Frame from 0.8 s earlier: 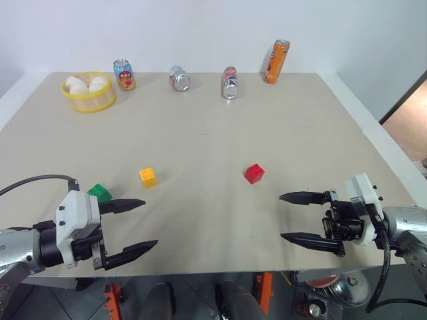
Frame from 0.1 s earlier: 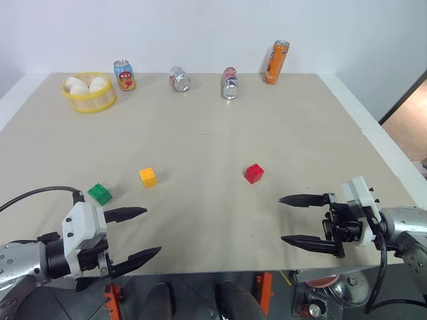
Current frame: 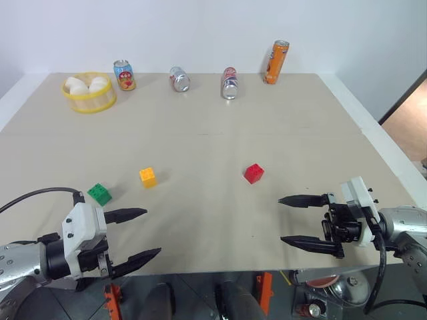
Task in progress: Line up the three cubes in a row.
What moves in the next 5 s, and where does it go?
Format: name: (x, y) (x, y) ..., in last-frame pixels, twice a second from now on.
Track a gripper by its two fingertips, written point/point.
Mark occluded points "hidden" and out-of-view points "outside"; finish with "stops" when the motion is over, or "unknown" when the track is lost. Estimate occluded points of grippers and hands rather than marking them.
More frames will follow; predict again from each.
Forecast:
red cube: (254, 173) (254, 173) (254, 173) (257, 171) (251, 187) (243, 209) (241, 213) stops
green cube: (100, 194) hidden (100, 194) (100, 194) (100, 194) (100, 194) (100, 194) (100, 194) (100, 194) (93, 191) (137, 191)
left gripper: (147, 211)/(161, 249) (153, 170)/(175, 194) (181, 167)/(201, 193) (194, 164)/(213, 191) (191, 175)/(207, 203) (185, 189)/(197, 221) (157, 188)/(171, 217) (111, 180)/(130, 202) (82, 177)/(103, 192) (93, 185)/(108, 194) (138, 187)/(152, 197)
right gripper: (278, 201)/(280, 238) (276, 163)/(260, 181) (270, 158)/(248, 167) (261, 164)/(246, 170) (250, 181)/(242, 192) (239, 201)/(237, 219) (226, 194)/(225, 216) (208, 174)/(207, 202) (191, 159)/(191, 192) (191, 157)/(189, 191) (225, 174)/(226, 209)

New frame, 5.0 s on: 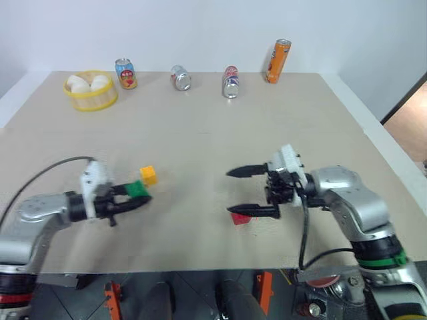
green cube: (137, 191) (191, 205) (194, 207) (197, 210) stops
yellow cube: (148, 176) (148, 176) hidden hidden (148, 176) (148, 175) (148, 174) (148, 186) (154, 196) (159, 207) (163, 213)
left gripper: (138, 187)/(152, 197) (193, 198)/(202, 215) (192, 188)/(200, 209) (190, 178)/(197, 203) (169, 157)/(178, 184) (164, 163)/(171, 183) (160, 168)/(165, 182) (158, 183)/(161, 196) (165, 192)/(166, 211) (172, 201)/(172, 226) (177, 199)/(178, 228)
right gripper: (225, 174)/(226, 209) (246, 177)/(247, 212) (245, 172)/(244, 207) (243, 166)/(241, 202) (238, 153)/(232, 187) (233, 152)/(227, 185) (228, 150)/(222, 183) (226, 153)/(222, 187) (226, 156)/(223, 191) (227, 160)/(224, 196) (228, 161)/(226, 197)

